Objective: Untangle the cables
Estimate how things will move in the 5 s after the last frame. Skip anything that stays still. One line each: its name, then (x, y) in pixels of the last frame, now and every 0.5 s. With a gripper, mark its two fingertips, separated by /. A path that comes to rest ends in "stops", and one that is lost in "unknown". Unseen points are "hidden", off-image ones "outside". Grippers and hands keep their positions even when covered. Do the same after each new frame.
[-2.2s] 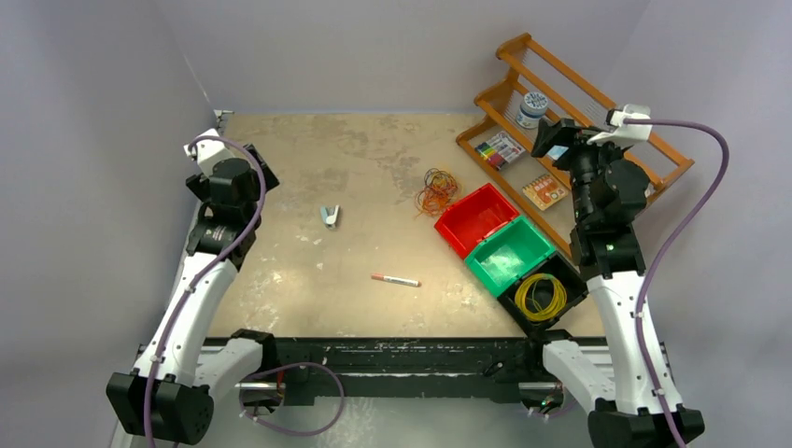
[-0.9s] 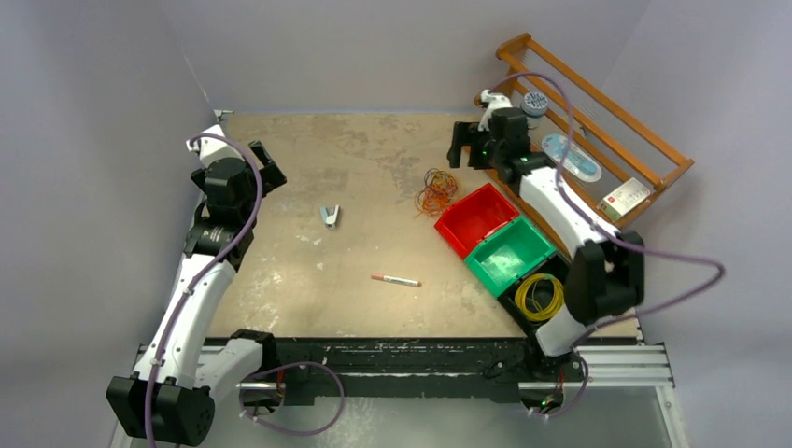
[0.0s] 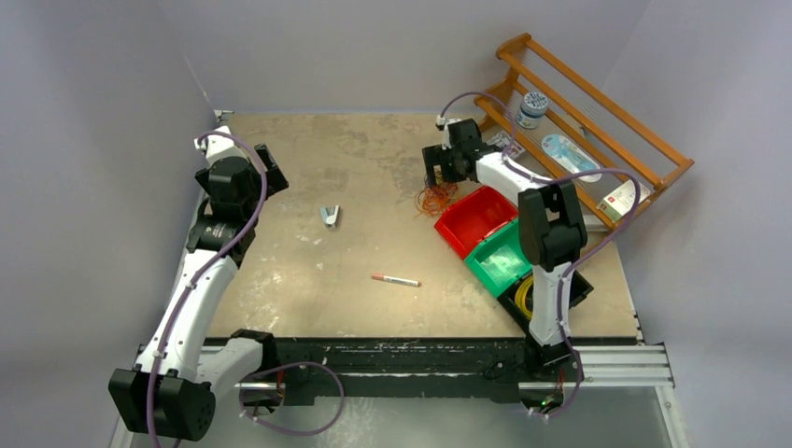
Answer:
tangled multicolour cable bundle: (437, 192) (431, 196) (422, 200) (374, 227) (342, 257) (336, 269) stops
short thin orange cable: (436, 196) (429, 199) (421, 203) (373, 230) (342, 259) (338, 272) stops
long thin orange cable: (433, 200) (427, 204) (418, 207) (372, 235) (341, 267) (338, 282) stops
robot's left gripper: (236, 184)/(275, 168) (235, 185)/(273, 169) (234, 187)/(270, 171) (230, 187)/(266, 171) (228, 187)/(263, 170) (224, 188)/(260, 170) stops
robot's right gripper: (430, 182)/(458, 175) (430, 191)/(452, 185) (429, 191)/(430, 191) (375, 215)/(376, 215) (335, 249)/(337, 246) (334, 246)/(349, 229) (404, 195)/(439, 195) (486, 202)/(516, 221) (488, 217)/(515, 236) (478, 218)/(504, 235) (461, 224)/(487, 235)

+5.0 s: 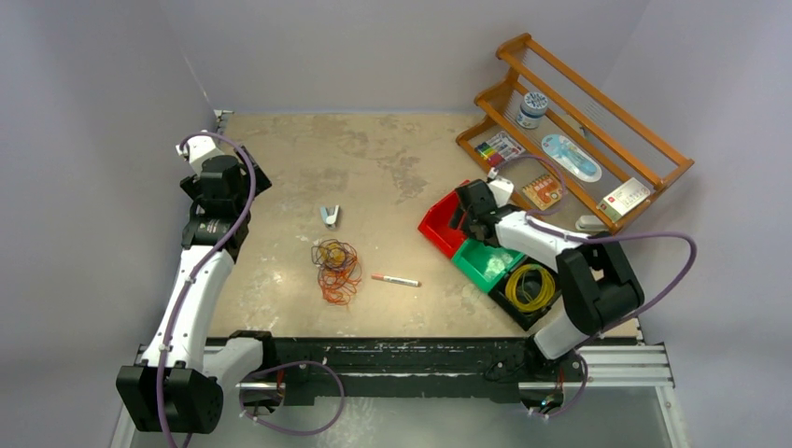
row of red, green and black bins: (496, 255) (462, 240) (437, 227) (421, 218) (413, 208) (406, 198) stops
coiled yellow cable: (531, 287) (503, 266) (480, 247) (466, 232) (459, 217) (450, 204) (444, 198) hidden hidden (444, 198) (444, 198)
robot's left gripper: (220, 192)/(254, 172) (221, 192)/(256, 173) (221, 193)/(255, 173) (221, 193)/(255, 173) (222, 193)/(256, 174) (222, 193)/(256, 174) (223, 193)/(257, 174) (231, 193)/(264, 171) (256, 204)/(285, 183) (262, 201)/(293, 183) (267, 204)/(298, 187)
robot's right gripper: (459, 224)/(485, 235) (425, 216)/(453, 223) (398, 209)/(425, 206) (380, 214)/(405, 204) (374, 210)/(397, 195) (368, 205)/(388, 188) (361, 201)/(380, 185) (366, 183)/(392, 168) (383, 213)/(409, 204) (372, 225)/(393, 214) (346, 245)/(359, 236)

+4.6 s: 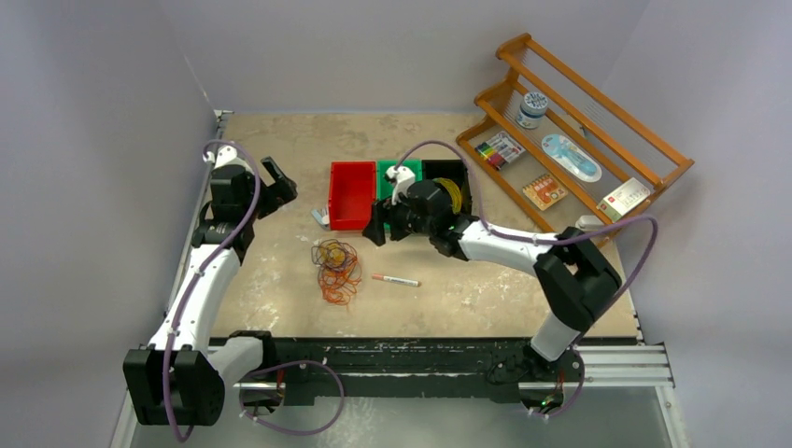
tangled multicolour cable bundle: (335, 269) (335, 269) (335, 269) (340, 267) (348, 265) (353, 268) stops
short thin orange cable: (338, 272) (338, 272) (338, 272) (344, 270) (355, 266) (360, 268) (362, 269) (367, 265) (376, 246) (395, 214) (421, 160)
long thin orange cable: (339, 282) (339, 282) (339, 282) (345, 281) (354, 279) (359, 280) stops
robot's left gripper: (262, 200)/(293, 184) (268, 206)/(298, 189) (269, 205)/(299, 189) (272, 203)/(301, 187) (317, 219)/(343, 213) (346, 235)/(371, 237) (356, 236)/(381, 244) (364, 249)/(379, 254) (365, 255)/(377, 258) (360, 256)/(372, 259) (355, 259)/(368, 262)
robot's right gripper: (363, 232)/(384, 222) (344, 245)/(356, 238) (347, 246)/(349, 244) (349, 236)/(349, 236) (365, 226)/(365, 226) (369, 226)/(369, 226) (371, 225)/(371, 225) (379, 215)/(379, 215) (399, 187)/(399, 187) (423, 164)/(423, 164) (446, 115)/(446, 115)

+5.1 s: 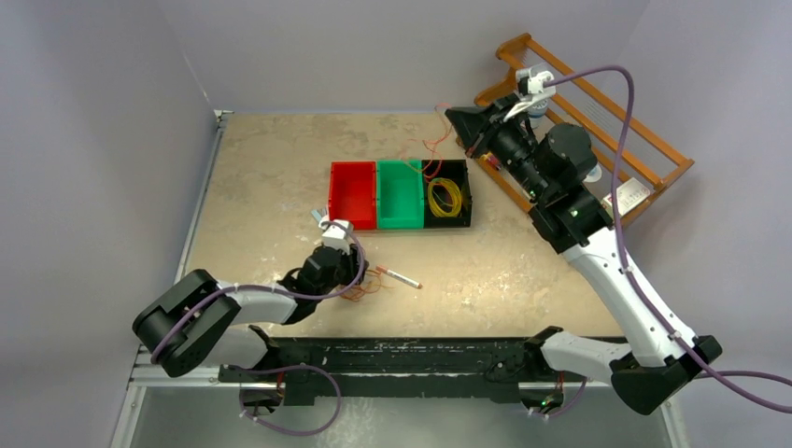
short thin orange cable: (427, 147) (438, 144) (414, 152) (404, 156) (396, 174) (394, 157) (392, 155) (395, 176) (397, 186) (397, 194) (397, 199)
robot's left gripper: (354, 259)/(367, 262) (346, 254)/(364, 257) (333, 229)/(360, 230) (301, 220)/(328, 213) (296, 223)/(324, 216) (297, 223)/(324, 216) (297, 223)/(324, 216) (297, 223)/(324, 216) (298, 224)/(325, 217) (300, 227)/(326, 220) (301, 231)/(328, 223)
robot's right gripper: (450, 108)/(450, 108) (442, 93)/(442, 93) (417, 111)/(417, 111) (406, 116)/(406, 116) (397, 139)/(397, 139) (395, 123)/(395, 123) (396, 115)/(396, 115) (398, 136)/(398, 136) (404, 142)/(404, 142) (402, 177)/(402, 177) (400, 183)/(402, 182)

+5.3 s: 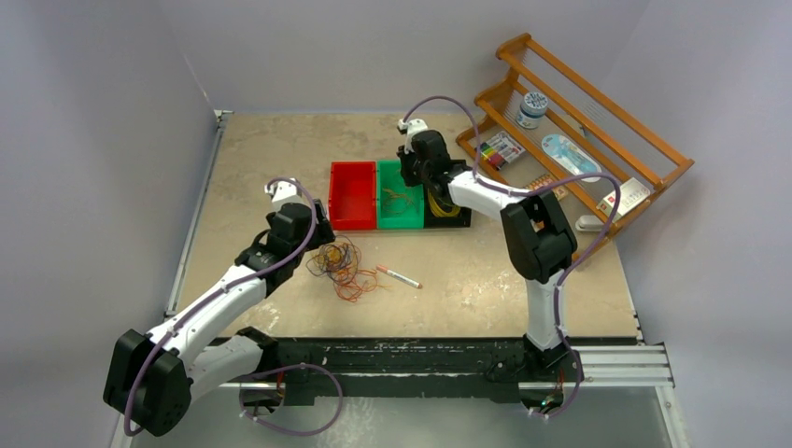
robot's left gripper: (302, 232)/(329, 224) (303, 234)/(329, 227) (304, 241)/(330, 234) (314, 248)/(335, 242) (316, 255)/(337, 250) (319, 257)/(330, 254) (316, 257)/(323, 255) stops
robot's right gripper: (403, 172)/(405, 171) (399, 171)/(411, 166) (396, 165)/(410, 159) (395, 178)/(411, 172) (386, 203)/(399, 196) (364, 248)/(372, 239) (364, 261)/(372, 252) (365, 275)/(372, 267) (366, 272)/(371, 266) (365, 271)/(370, 265) (366, 262)/(368, 261)

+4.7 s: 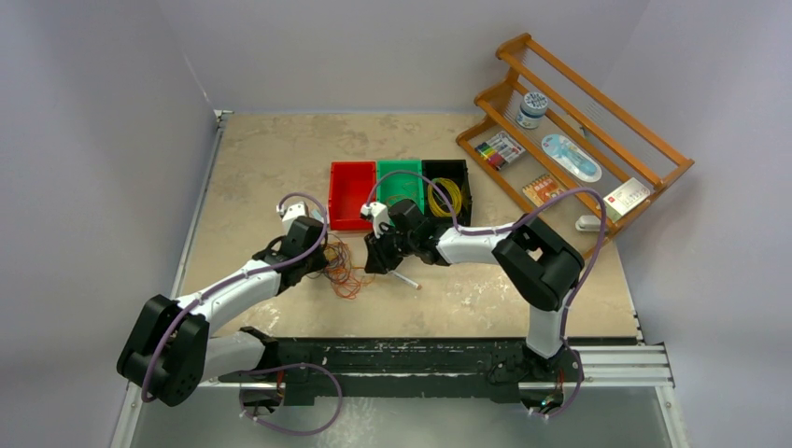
long thin orange cable: (348, 277) (348, 277) (349, 277) (349, 277) (350, 276) (354, 266) (379, 244) (396, 227) (401, 225) (408, 227) (588, 232)
robot's right gripper: (366, 269)/(369, 265) (367, 252)/(367, 252) (366, 256)/(371, 251) (366, 267)/(371, 261) (372, 255)/(372, 255) (400, 199)/(400, 199) (455, 146)/(455, 146) (494, 118)/(494, 118) (557, 102)/(557, 102) (599, 105)/(599, 105) (671, 122)/(671, 122)

